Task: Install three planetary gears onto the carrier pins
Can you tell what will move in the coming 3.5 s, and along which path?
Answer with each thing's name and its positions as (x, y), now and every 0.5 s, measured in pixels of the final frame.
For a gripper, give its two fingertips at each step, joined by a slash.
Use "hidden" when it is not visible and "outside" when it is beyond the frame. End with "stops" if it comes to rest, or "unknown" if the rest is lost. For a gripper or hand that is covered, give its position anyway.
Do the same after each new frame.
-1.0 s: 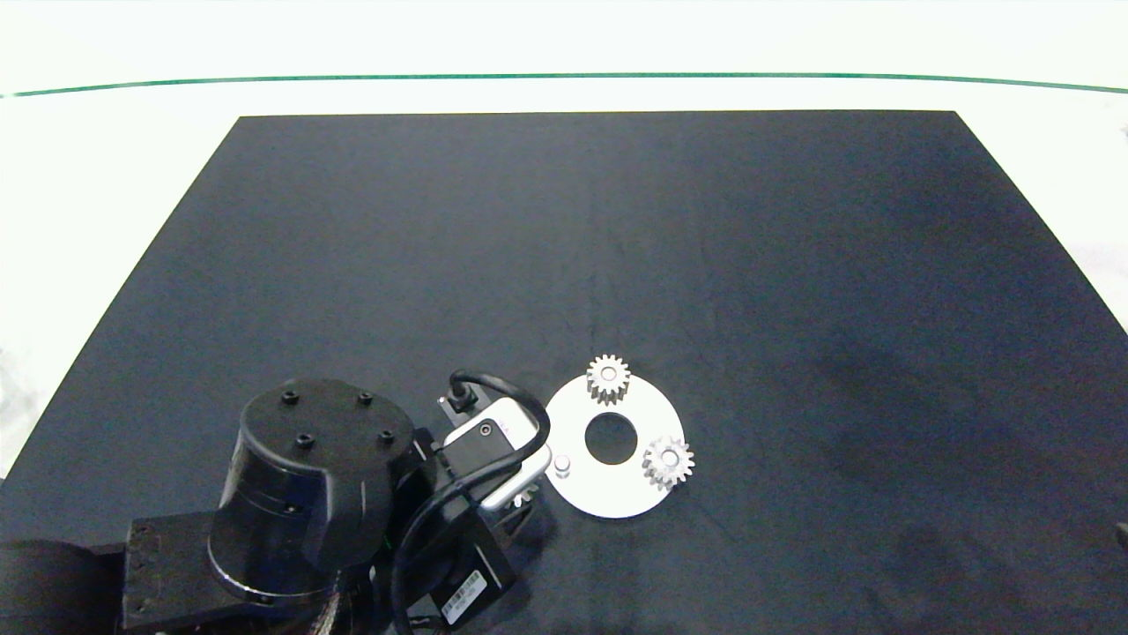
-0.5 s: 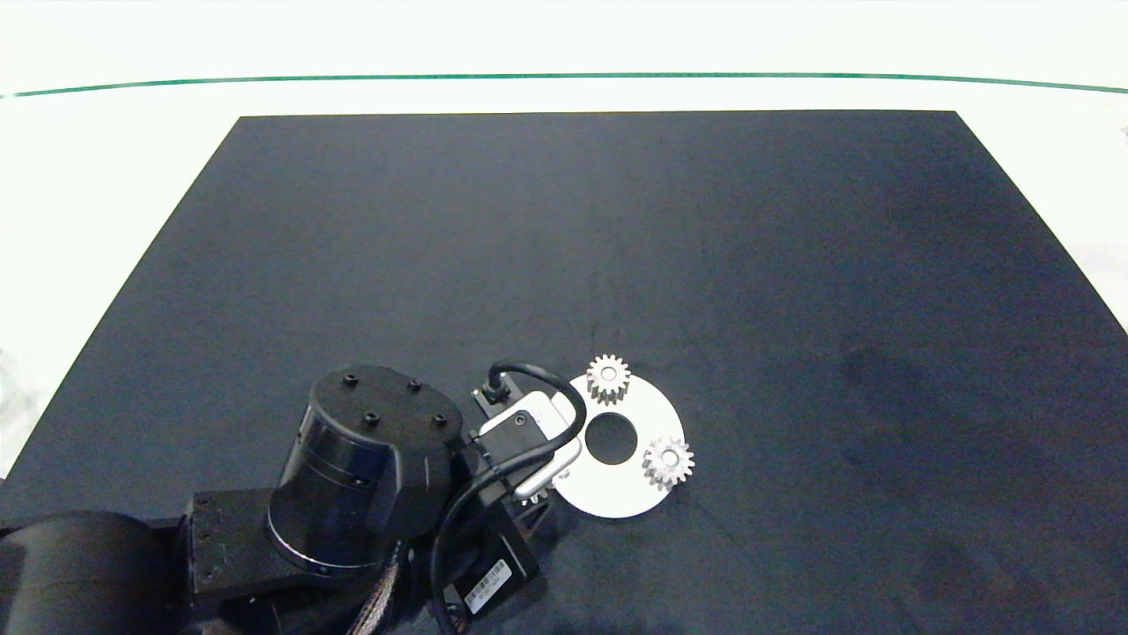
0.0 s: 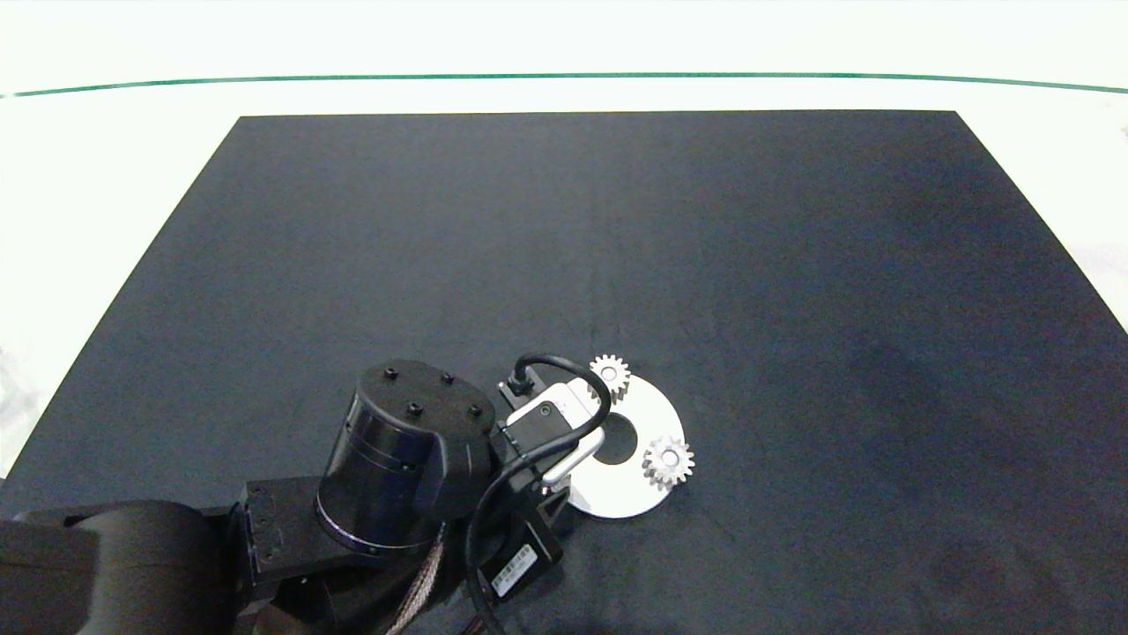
small silver gear: (550, 478) (560, 473) (567, 474) (572, 474) stops
robot's left gripper: (535, 455)/(548, 474) (544, 454)/(558, 473) (553, 460)/(566, 478) (557, 458)/(571, 477) (567, 458)/(580, 476) (537, 426)/(603, 521) (532, 426)/(598, 521) (430, 393)/(507, 479)

